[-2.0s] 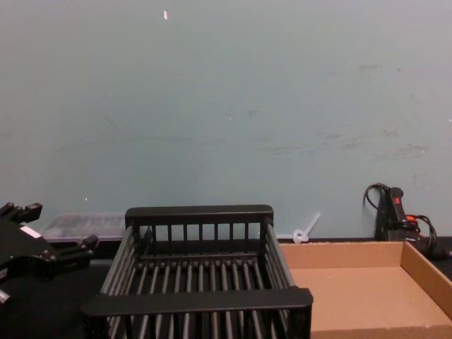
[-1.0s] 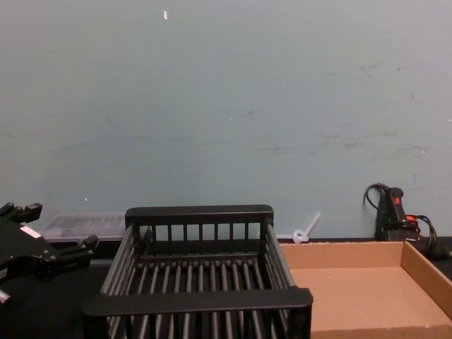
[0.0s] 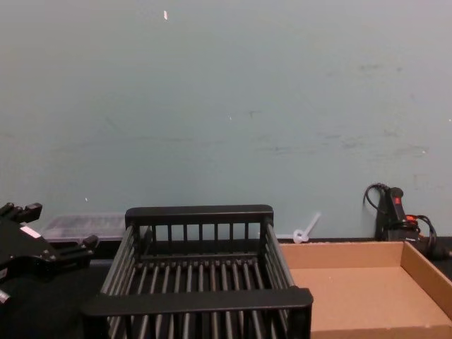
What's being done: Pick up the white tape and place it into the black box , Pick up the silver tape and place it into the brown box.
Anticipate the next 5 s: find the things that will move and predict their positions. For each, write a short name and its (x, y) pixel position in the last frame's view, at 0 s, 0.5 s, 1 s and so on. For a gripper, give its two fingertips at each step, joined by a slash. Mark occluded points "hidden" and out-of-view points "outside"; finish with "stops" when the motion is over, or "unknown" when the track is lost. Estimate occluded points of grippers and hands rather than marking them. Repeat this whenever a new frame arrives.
white tape roll: hidden hidden hidden (445, 328) (420, 276) (365, 248) (310, 225) (261, 226) (249, 226) (228, 285) (227, 313)
right gripper: outside outside outside outside (433, 253)/(438, 245) (377, 227)/(383, 219) (323, 205)/(330, 198) (273, 205)/(280, 197) (262, 204)/(269, 196) (256, 206)/(269, 195) (247, 211)/(275, 191)

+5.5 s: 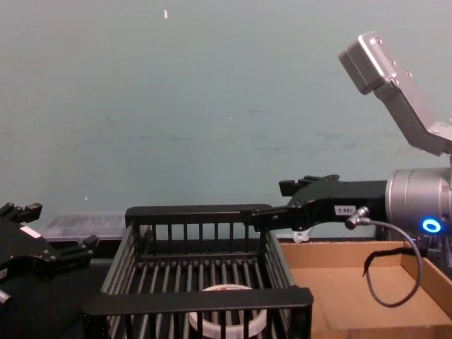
clear plastic container: hidden hidden hidden hidden hidden hidden (450, 192) (447, 198) (445, 205) (442, 211) (441, 215)
right gripper: (242, 216)/(281, 188) (273, 201)/(313, 172) (330, 237)/(367, 204) (372, 297)/(404, 260) (374, 338)/(402, 314) outside outside outside outside outside outside

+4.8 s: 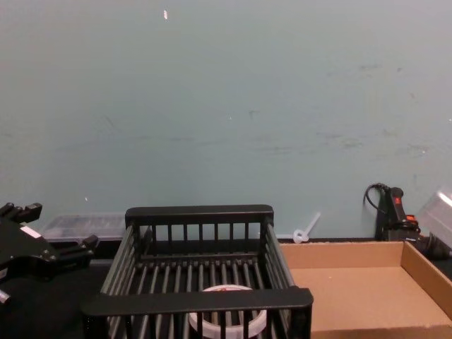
silver tape roll: hidden hidden hidden hidden hidden hidden (381, 292) (388, 265) (387, 267) (386, 276) (383, 302)
clear plastic container: (441, 215) (441, 215) (441, 215) (441, 215) (442, 210) (446, 191) hidden hidden hidden hidden hidden
right gripper: outside outside outside outside outside outside (381, 280)/(391, 272) (389, 252)/(399, 246) (388, 254)/(399, 248) (386, 255)/(400, 247) (377, 260)/(408, 243)

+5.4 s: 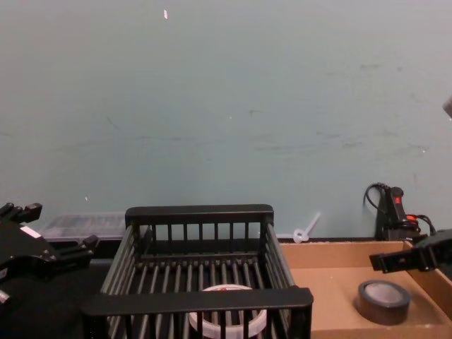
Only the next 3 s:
right gripper: (371, 262)/(414, 241) (375, 247)/(418, 227) (393, 235)/(434, 222) (415, 247)/(451, 235) stops

